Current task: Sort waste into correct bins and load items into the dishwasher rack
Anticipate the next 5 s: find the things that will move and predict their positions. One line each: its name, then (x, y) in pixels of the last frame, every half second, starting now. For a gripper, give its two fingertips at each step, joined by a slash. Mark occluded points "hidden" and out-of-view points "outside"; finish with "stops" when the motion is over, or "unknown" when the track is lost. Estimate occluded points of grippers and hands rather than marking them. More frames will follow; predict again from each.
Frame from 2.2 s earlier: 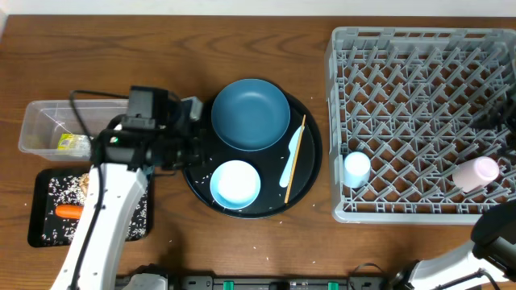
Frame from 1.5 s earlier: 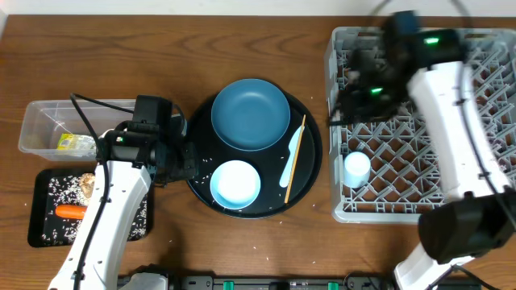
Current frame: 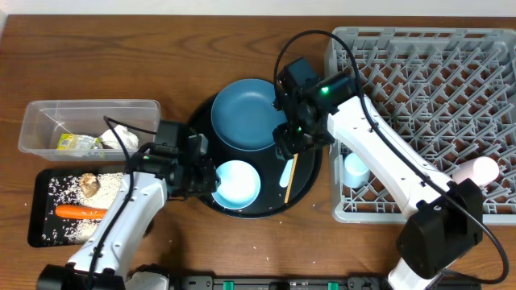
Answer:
small light blue bowl: (235, 184) (235, 184) (235, 184) (235, 184) (236, 185) (238, 188) (241, 181) (243, 175) (244, 176) (245, 176) (248, 170)
robot's left gripper: (210, 183)/(222, 182) (212, 184)/(224, 183) (211, 186)/(224, 185) (213, 189)/(222, 188) (215, 190)/(219, 189) (217, 190)/(218, 190) (220, 177)/(221, 177) (221, 178)/(222, 178) stops
robot's right gripper: (281, 153)/(304, 145) (281, 153)/(304, 145) (281, 153)/(304, 145) (282, 154)/(305, 146) (283, 155)/(306, 147) (282, 155)/(306, 147) (269, 160)/(287, 153) (263, 170)/(278, 161) (267, 169)/(271, 167) (265, 165)/(267, 164) (265, 162)/(265, 162)

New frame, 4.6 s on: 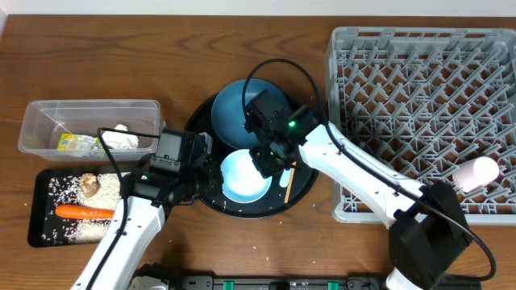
small light blue bowl: (245, 176) (249, 168) (252, 161) (254, 157) (252, 155) (261, 153) (344, 132) hidden hidden hidden hidden
robot's left gripper: (223, 180)/(224, 179) (225, 174)/(236, 173) (231, 164)/(244, 162) (229, 160)/(245, 159) (229, 160)/(246, 159) (229, 155)/(246, 154) (210, 164)/(230, 161) (204, 176)/(224, 172) (204, 180)/(224, 176) (205, 183)/(225, 179) (205, 184)/(225, 180)
robot's right gripper: (266, 164)/(266, 164) (265, 160)/(265, 160) (271, 147)/(271, 147) (273, 145)/(273, 145) (273, 143)/(273, 143) (284, 143)/(284, 143) (371, 129)/(371, 129) outside outside outside outside

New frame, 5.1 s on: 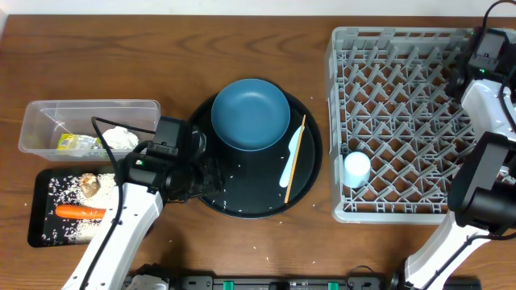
robot's left gripper: (205, 184)/(225, 180) (205, 184)/(225, 180) (205, 184)/(225, 180) (204, 183)/(224, 180) (202, 183)/(222, 180) (201, 184)/(222, 181) (201, 184)/(221, 181) (205, 166)/(225, 164) (214, 133)/(231, 130) (213, 138)/(229, 132) (220, 136)/(221, 136)
robot's right gripper: outside outside outside outside outside (471, 91)/(513, 82) (423, 76)/(466, 67) (397, 62)/(434, 60) (351, 88)/(377, 88) (314, 113)/(338, 108) (304, 111)/(328, 103)

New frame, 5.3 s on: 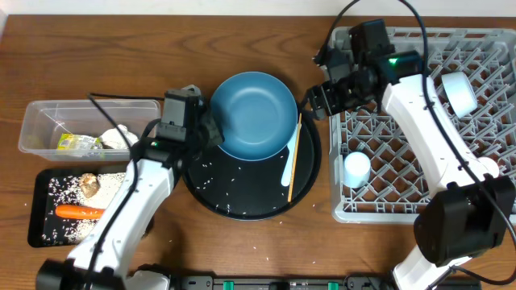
dark blue plate: (253, 116) (254, 125) (256, 131) (257, 134) (257, 136) (256, 136) (259, 128) (341, 106) (439, 99) (457, 79) (442, 63)
robot's left gripper: (215, 125)/(215, 125) (217, 135)/(218, 134) (216, 142)/(217, 141) (218, 141)/(219, 141) (218, 144)/(218, 143) (218, 144)/(218, 144) (212, 140)/(235, 134) (199, 131)/(224, 126) (179, 157)/(215, 147) stops
robot's right gripper: (300, 108)/(324, 100) (278, 117)/(298, 106) (284, 108)/(293, 103) (286, 112)/(290, 110) (283, 109)/(287, 106) (283, 107)/(283, 107) (284, 104)/(284, 104) (385, 89)/(385, 89) outside (509, 77)/(509, 77) (460, 60)/(460, 60)

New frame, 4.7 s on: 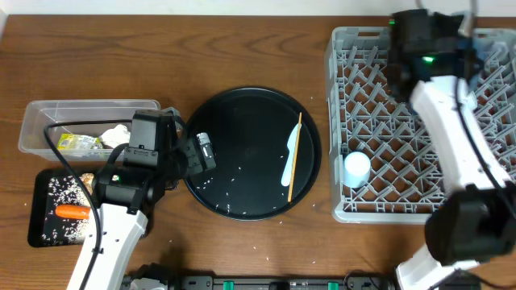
dark blue plate: (450, 64) (437, 62) (410, 59) (393, 71) (380, 81) (381, 82) (383, 85) (378, 85) stops
robot's right gripper: (479, 64)/(479, 64) (452, 58)/(452, 58) (410, 66)/(420, 61) (357, 85)/(386, 71) (327, 73)/(356, 66) (336, 72)/(336, 72) (374, 66)/(374, 66) (363, 85)/(363, 85) (344, 71)/(344, 71) (285, 130)/(285, 130) (286, 145)/(292, 145)

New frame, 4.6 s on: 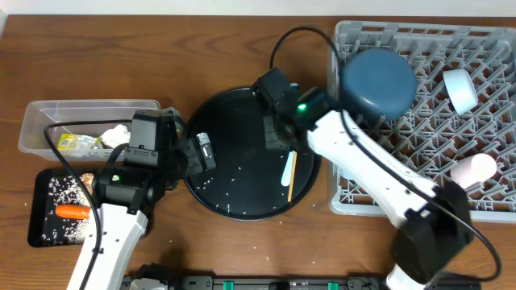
robot's right gripper: (285, 138)/(285, 138) (286, 146)/(293, 146) (293, 149)/(307, 152) (288, 151)/(310, 155) (293, 155)/(304, 157) (293, 152)/(304, 154) (294, 153)/(300, 154) (292, 156)/(298, 157) stops

